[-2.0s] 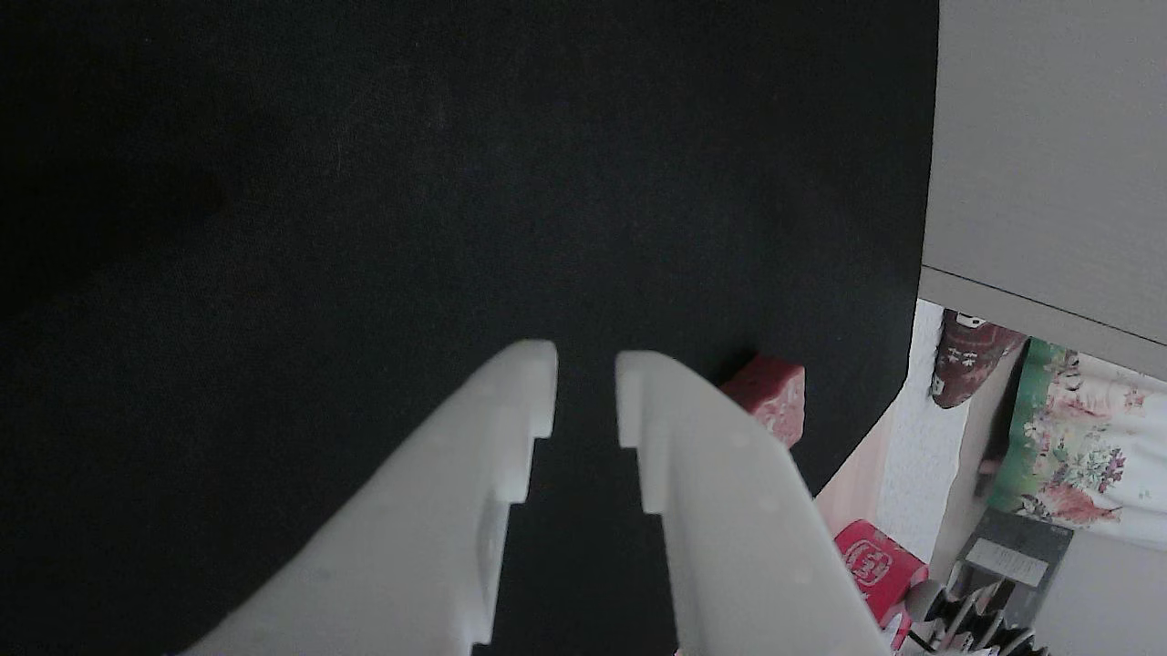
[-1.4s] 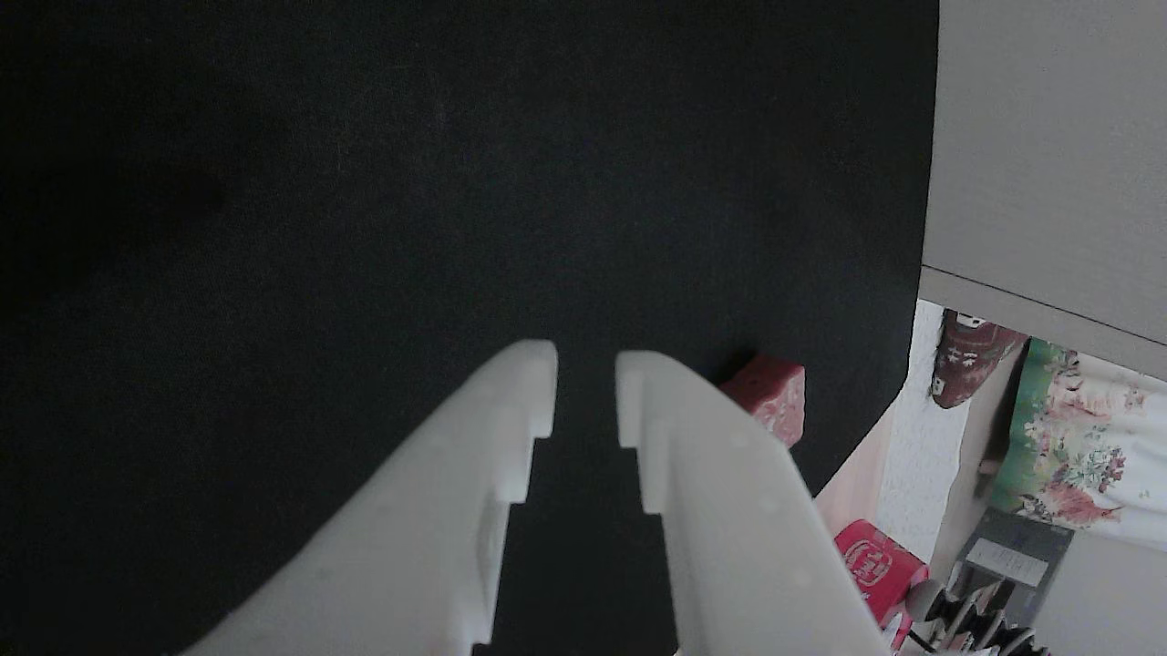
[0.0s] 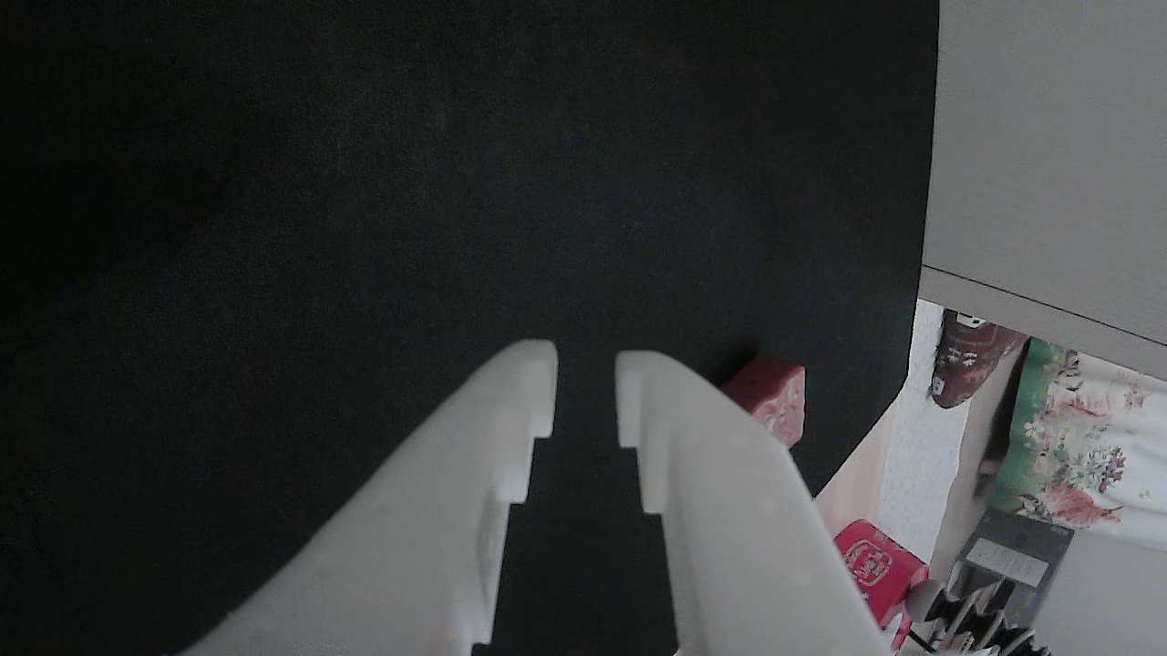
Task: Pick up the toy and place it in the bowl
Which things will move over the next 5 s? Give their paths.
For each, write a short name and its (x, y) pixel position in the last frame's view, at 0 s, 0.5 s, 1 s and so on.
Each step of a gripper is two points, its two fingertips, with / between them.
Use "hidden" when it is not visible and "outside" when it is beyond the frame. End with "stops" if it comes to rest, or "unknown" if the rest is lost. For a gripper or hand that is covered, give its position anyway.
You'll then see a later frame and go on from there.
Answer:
red toy meat cube: (759, 406) (759, 406) (744, 399) (672, 364) (575, 252) (522, 64) hidden hidden (522, 231) (532, 211) (589, 219)

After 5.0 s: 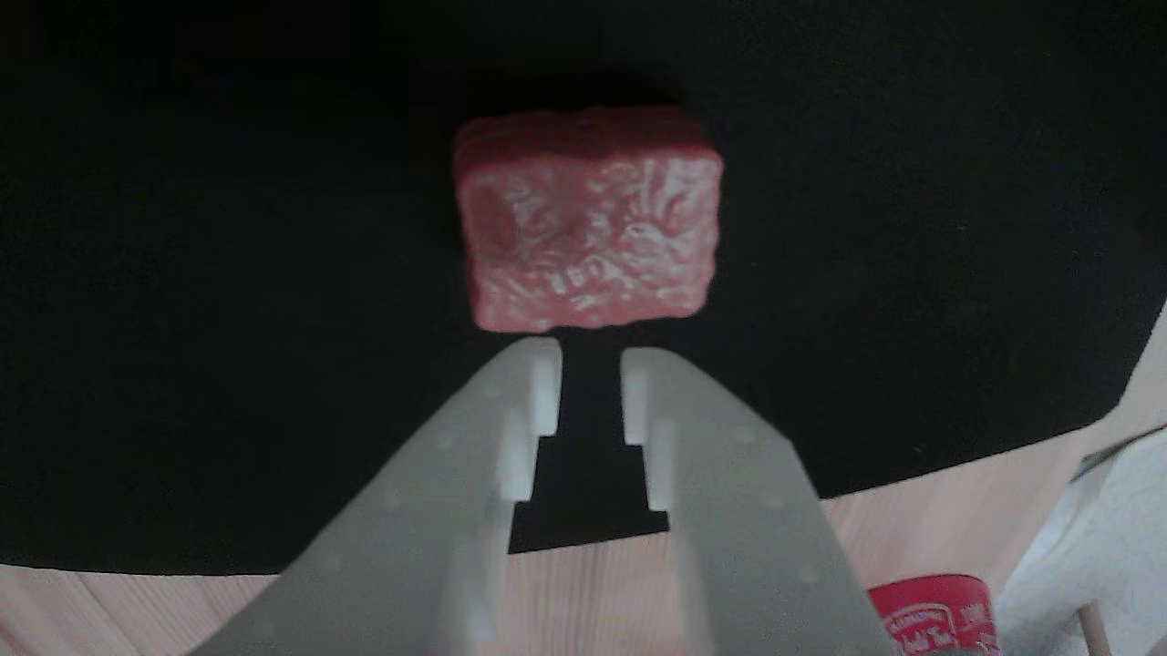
red toy meat cube: (589, 219) (638, 246) (686, 273) (706, 315) (707, 366) (701, 366) (698, 366) (697, 368) (698, 366) (710, 290) (722, 214)
white two-finger gripper: (547, 344)/(633, 355) (548, 344)/(762, 358) (549, 344)/(891, 361) (545, 344)/(919, 361) (540, 344)/(879, 359) (530, 343)/(869, 364) (529, 343)/(866, 364) (527, 344)/(864, 368) (529, 343)/(866, 364) (534, 345)/(892, 366) (539, 346)/(918, 368)

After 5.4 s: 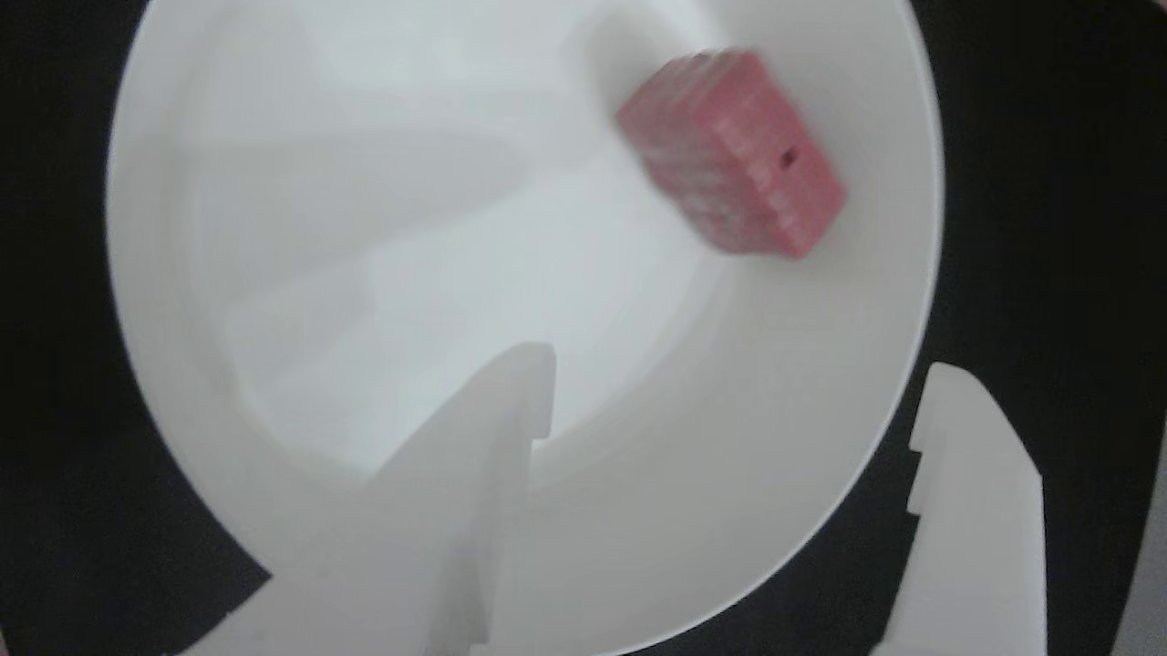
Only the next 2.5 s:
white two-finger gripper: (543, 348)/(939, 370) (543, 361)/(631, 374) (545, 364)/(629, 379) (543, 364)/(627, 377) (545, 354)/(629, 366) (547, 344)/(631, 355)

